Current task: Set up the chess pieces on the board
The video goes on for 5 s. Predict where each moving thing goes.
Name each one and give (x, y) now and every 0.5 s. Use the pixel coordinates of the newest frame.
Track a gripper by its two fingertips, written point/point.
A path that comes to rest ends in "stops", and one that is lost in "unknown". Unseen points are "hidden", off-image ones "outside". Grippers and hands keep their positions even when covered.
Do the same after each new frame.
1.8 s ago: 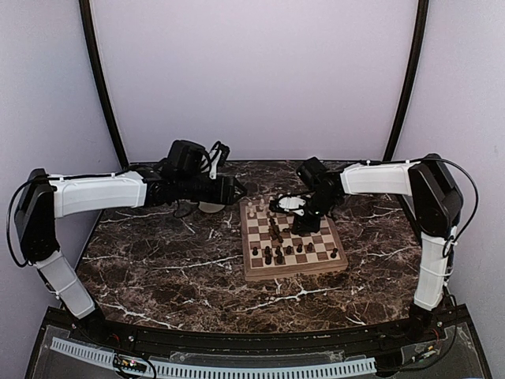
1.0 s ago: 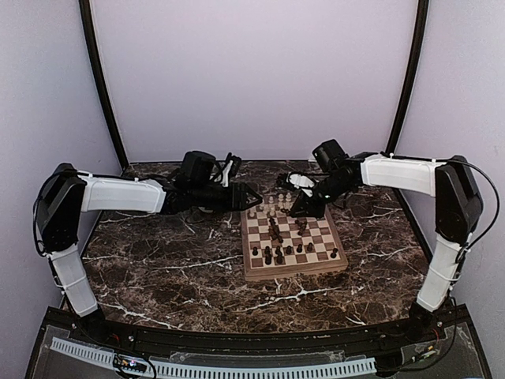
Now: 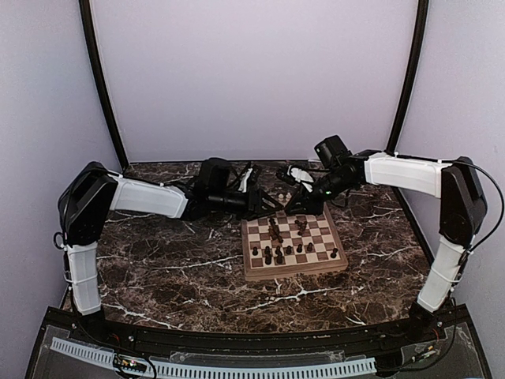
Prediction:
dark chess bishop: (283, 208) (283, 208) (287, 207) (302, 213) (319, 247) (315, 254) stops
robot's left gripper: (275, 211)/(281, 208) (279, 211)/(282, 209) (282, 206)/(284, 205) (303, 207)/(305, 208) (315, 246)/(317, 249) (313, 249)/(315, 252) (311, 253)/(313, 256) (310, 251)/(312, 255) (309, 252)/(311, 255) (307, 248)/(312, 259) (310, 242)/(317, 254)
robot's right gripper: (287, 212)/(287, 209) (286, 213)/(287, 209) (296, 211)/(298, 203) (341, 193)/(348, 188) (341, 194)/(349, 188) (340, 195)/(348, 190) (339, 197)/(347, 191) stops

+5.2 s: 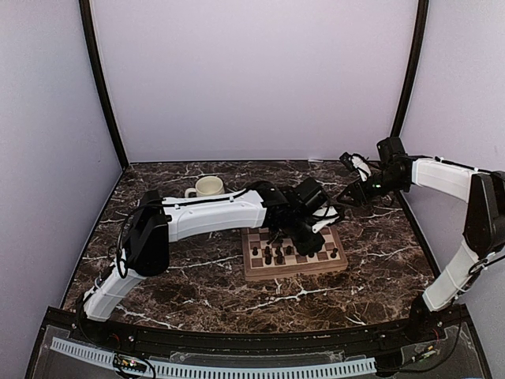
robot's left gripper: (313, 240)/(319, 251) (315, 243)/(320, 250) (316, 247)/(319, 253) (314, 246)/(318, 254) (312, 249)/(316, 255) (312, 249)/(317, 257) (308, 232)/(317, 246) (256, 185)/(268, 194) (249, 192)/(262, 199) (248, 187)/(261, 194) (248, 183)/(261, 189)
robot's right gripper: (338, 199)/(346, 194) (338, 200)/(346, 194) (338, 200)/(345, 195) (338, 200)/(345, 195) (338, 201)/(345, 195) (338, 201)/(345, 195) (339, 201)/(347, 195) (324, 208)/(328, 199) (310, 232)/(309, 221) (307, 235)/(305, 223) (306, 234)/(304, 221)

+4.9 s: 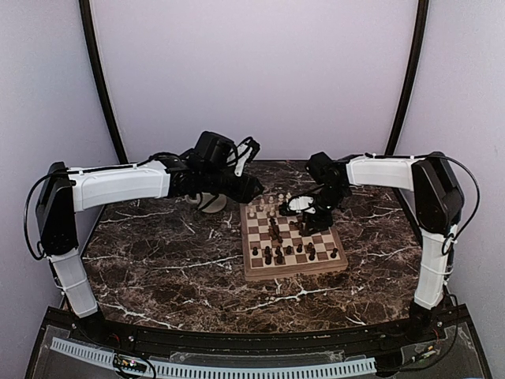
dark chess pawn: (302, 230) (303, 233) (303, 234) (302, 233) (301, 232) (296, 227) (286, 222) (281, 220) (282, 220) (282, 221) (289, 222)
small dark chess piece: (295, 224) (298, 220) (301, 217) (303, 219) (304, 223) (294, 224) (280, 219) (274, 216) (274, 216) (274, 216) (280, 219)
robot's left gripper: (248, 183)/(262, 189) (248, 184)/(262, 189) (252, 187)/(266, 192) (259, 184)/(272, 188) (265, 194)/(277, 196) (269, 198)/(280, 199) (272, 202)/(283, 203) (260, 206)/(271, 208) (249, 198)/(261, 200) stops
robot's right gripper: (306, 235)/(305, 222) (300, 227)/(298, 211) (307, 237)/(303, 222) (308, 235)/(306, 220) (311, 233)/(310, 224) (313, 228)/(313, 225) (316, 227)/(316, 220) (295, 213)/(296, 205) (286, 221)/(286, 213) (284, 224)/(285, 216) (288, 226)/(288, 222)

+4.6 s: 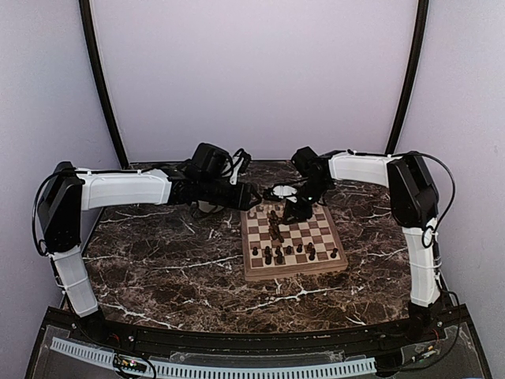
dark chess pawn: (282, 221) (291, 222) (297, 223) (292, 214) (289, 210) (289, 208) (288, 207) (283, 194) (283, 185) (286, 181) (286, 179)
small dark chess piece: (274, 216) (282, 221) (290, 225) stops
tall dark chess piece: (273, 223) (279, 226) (284, 227) stops
robot's left gripper: (248, 198)/(260, 200) (249, 197)/(261, 199) (258, 207)/(269, 207) (266, 209)/(277, 209) (275, 212)/(284, 210) (281, 209)/(286, 207) (284, 209)/(287, 208) (285, 198)/(287, 197) (285, 186)/(287, 186) (285, 183)/(287, 182) (284, 182)/(286, 182)
robot's right gripper: (285, 224)/(285, 218) (292, 228)/(292, 225) (300, 226)/(300, 224) (298, 218)/(298, 215) (291, 210)/(291, 206) (291, 211)/(291, 207) (291, 211)/(290, 206) (306, 170)/(309, 167) (295, 168)/(294, 172) (291, 176)/(290, 180) (289, 177)/(289, 179)

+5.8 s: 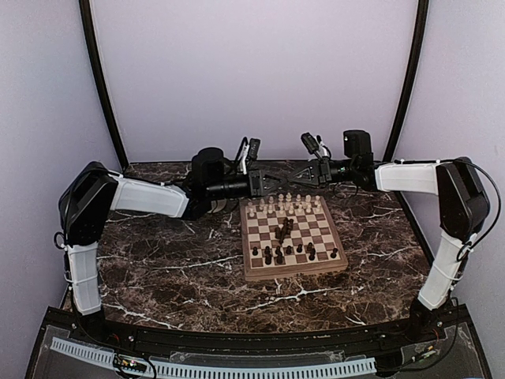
dark chess pawn: (286, 179) (291, 175) (321, 199) (330, 241) (329, 242) (330, 244) stops
robot's left gripper: (282, 180)/(284, 180) (275, 184)/(282, 182) (259, 172)/(268, 172) (255, 175)/(264, 175) (254, 175)/(264, 175) (254, 175)/(263, 174) (253, 175)/(263, 174) (253, 175)/(263, 174) (252, 180)/(262, 179) (260, 198)/(272, 199) (247, 216)/(260, 215)
robot's right gripper: (288, 178)/(288, 179) (293, 174)/(293, 175) (322, 198)/(323, 196) (331, 240)/(331, 237) (331, 240)/(331, 237) (330, 243)/(330, 240) (331, 244)/(331, 241) (330, 245)/(331, 240) (324, 237)/(325, 229) (313, 222)/(314, 213) (288, 218)/(288, 207)

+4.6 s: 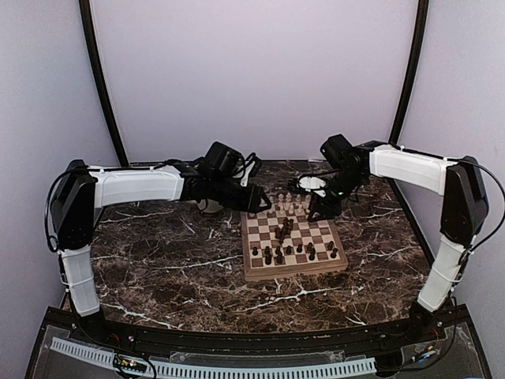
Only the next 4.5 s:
small dark chess piece: (290, 225) (289, 227) (289, 228) (301, 231) (304, 231) (304, 231) (304, 231) (304, 231) stops
tall dark chess piece: (284, 227) (284, 229) (284, 230) (295, 233) (298, 232) (298, 232) (297, 233) (295, 234) stops
dark chess knight: (278, 233) (278, 233) (278, 233) (288, 234) stops
robot's left gripper: (258, 204)/(270, 205) (248, 218)/(260, 217) (253, 220)/(264, 218) (258, 230)/(270, 228) (261, 230)/(273, 229) (272, 224)/(284, 224) (272, 225)/(284, 225) (273, 227)/(285, 227) stops
robot's right gripper: (309, 221)/(310, 210) (285, 219)/(286, 209) (281, 223)/(283, 216) (286, 227)/(288, 221) (290, 219)/(293, 211) (311, 228)/(309, 211) (312, 235)/(306, 217) (308, 241)/(301, 225) (308, 238)/(304, 228) (309, 237)/(308, 232)

